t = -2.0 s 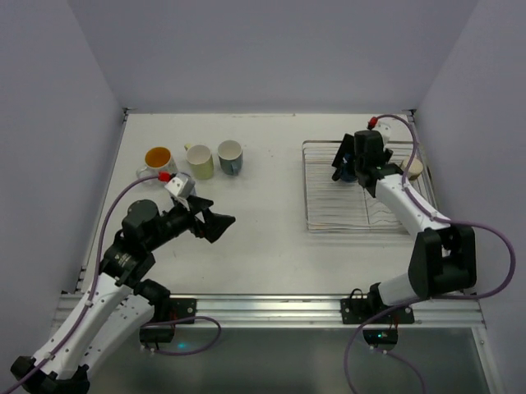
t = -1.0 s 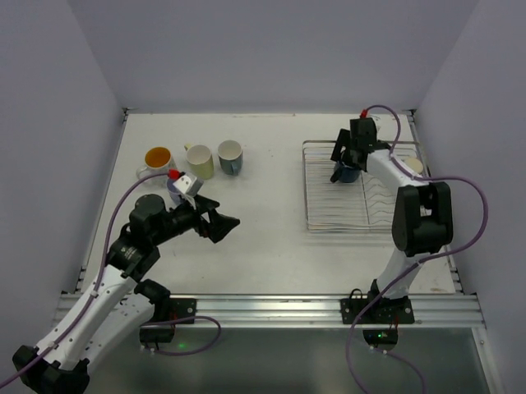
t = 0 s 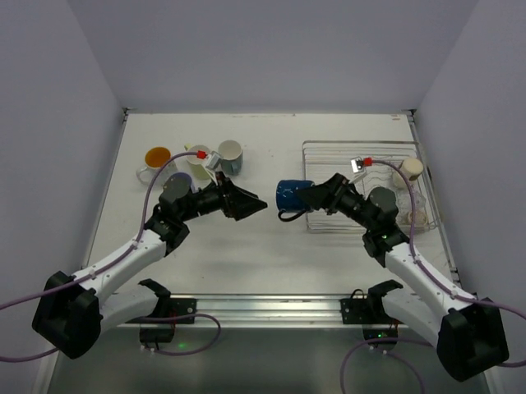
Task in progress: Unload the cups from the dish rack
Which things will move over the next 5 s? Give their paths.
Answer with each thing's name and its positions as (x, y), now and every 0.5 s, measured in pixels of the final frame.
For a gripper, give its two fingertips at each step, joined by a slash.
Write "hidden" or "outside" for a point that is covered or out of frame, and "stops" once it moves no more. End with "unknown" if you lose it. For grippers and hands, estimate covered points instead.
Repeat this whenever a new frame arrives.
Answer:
dark blue mug: (294, 198) (274, 203) (262, 202) (242, 199) hidden (224, 199) stops
robot's left gripper: (258, 196)/(266, 204) (268, 199)/(271, 205) (266, 206)/(266, 206) (244, 201)/(245, 202) (236, 201)/(237, 202) (231, 202)/(235, 204) (227, 184)/(251, 191) (221, 189)/(241, 208) (229, 217)/(245, 241) (223, 216)/(242, 240) (221, 215)/(241, 239)
robot's right gripper: (295, 191)/(304, 193) (275, 197)/(277, 197) (269, 198)/(270, 198) (282, 188)/(285, 192) (304, 187)/(320, 184) (312, 198)/(333, 197) (337, 192)/(357, 195) (379, 182)/(394, 191) (418, 187)/(430, 199) (413, 190)/(428, 207) (410, 191)/(426, 207)

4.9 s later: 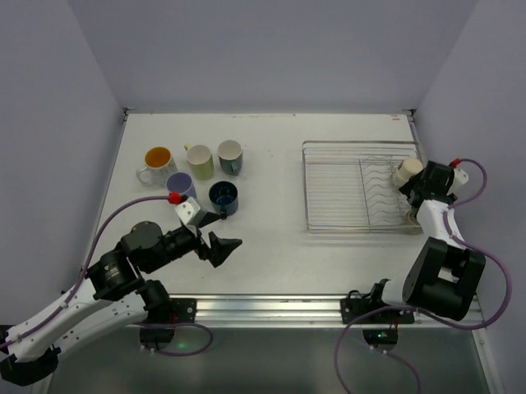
clear glass tumbler: (411, 200) (411, 200) (410, 198) hidden (314, 204) (293, 216) (276, 212) hidden (193, 234) stops
robot's left gripper: (222, 216)/(242, 239) (221, 215)/(242, 238) (221, 215)/(242, 238) (224, 214)/(244, 236) (265, 216)/(276, 230) (282, 211)/(288, 219) (283, 214)/(284, 215) (221, 222)/(222, 222) (200, 229)/(201, 229) (193, 226)/(208, 227) (202, 193)/(227, 204)
robot's right gripper: (410, 192)/(426, 208) (407, 191)/(423, 206) (415, 184)/(427, 195) (403, 173)/(414, 184) (323, 198)/(328, 197) (298, 219)/(298, 216) (287, 221)/(285, 216) (293, 225)/(301, 218) (298, 227)/(312, 220) (306, 220)/(324, 216) (355, 172)/(370, 179)

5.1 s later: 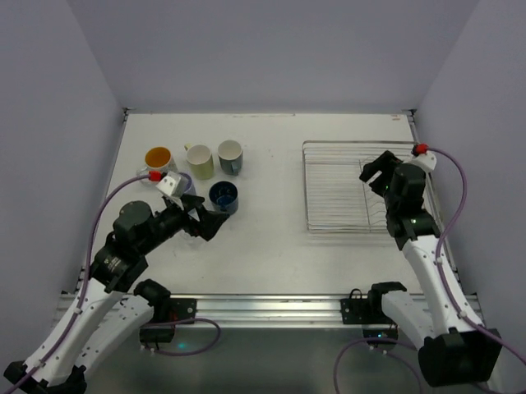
cream cup with brown band: hidden (408, 172) (408, 172) (408, 172) (404, 170) (378, 162) (305, 193) (276, 208) (252, 218) (234, 235) (230, 237)
robot's left gripper: (205, 198)/(228, 213) (213, 215)/(231, 237) (213, 216)/(232, 238) (214, 216)/(232, 238) (213, 215)/(232, 237) (217, 215)/(235, 235) (254, 213)/(262, 221) (273, 219)/(275, 221) (257, 219)/(258, 219) (237, 242)/(238, 242) (229, 239)/(238, 244)
robot's right gripper: (366, 165)/(386, 177) (400, 154)/(423, 173) (402, 154)/(424, 171) (403, 158)/(423, 172) (403, 160)/(420, 172) (402, 143)/(419, 158) (300, 191)/(309, 191) (281, 209)/(285, 207) (292, 219)/(302, 215) (324, 222)/(345, 224) (348, 210)/(375, 218)

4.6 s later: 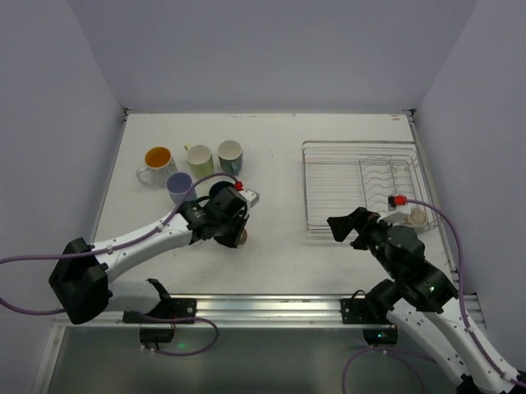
robot's left gripper: (236, 241)/(238, 242) (226, 234)/(240, 243) (228, 213)/(248, 232) (220, 218)/(239, 240) (215, 217)/(237, 238) (215, 217)/(236, 237) (215, 217)/(237, 237) (214, 217)/(236, 237) (214, 217)/(236, 237) stops
robot's right gripper: (329, 218)/(353, 222) (365, 202)/(386, 211) (407, 196)/(417, 204) (418, 199)/(433, 213) (412, 204)/(429, 218) (407, 209)/(423, 222) (413, 204)/(417, 208) (413, 201)/(430, 217) (407, 212)/(423, 224) (410, 200)/(425, 214) (406, 168)/(422, 183)

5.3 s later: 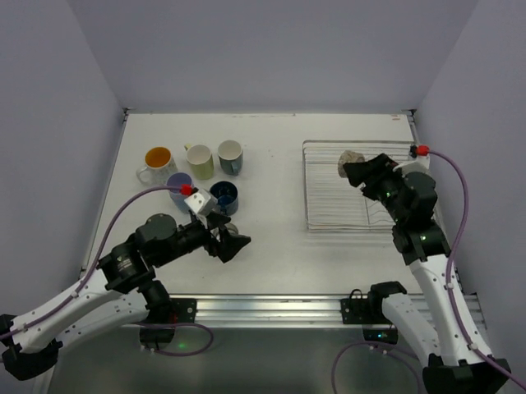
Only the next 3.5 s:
small speckled beige cup: (351, 163) (300, 208) (290, 221) (282, 218) (275, 201) hidden (256, 213) (256, 213)
robot's left gripper: (231, 218)/(250, 237) (274, 215)/(285, 228) (285, 216)/(293, 225) (285, 216)/(285, 216) (279, 199)/(279, 199) (268, 215)/(269, 215) (255, 208)/(274, 214) (254, 177)/(281, 187)
robot's right gripper: (347, 164)/(361, 172) (301, 211)/(305, 211) (294, 226)/(294, 223) (284, 233)/(285, 231) (295, 237)/(302, 228) (319, 234)/(332, 225) (321, 235)/(337, 227) (336, 224)/(355, 220)

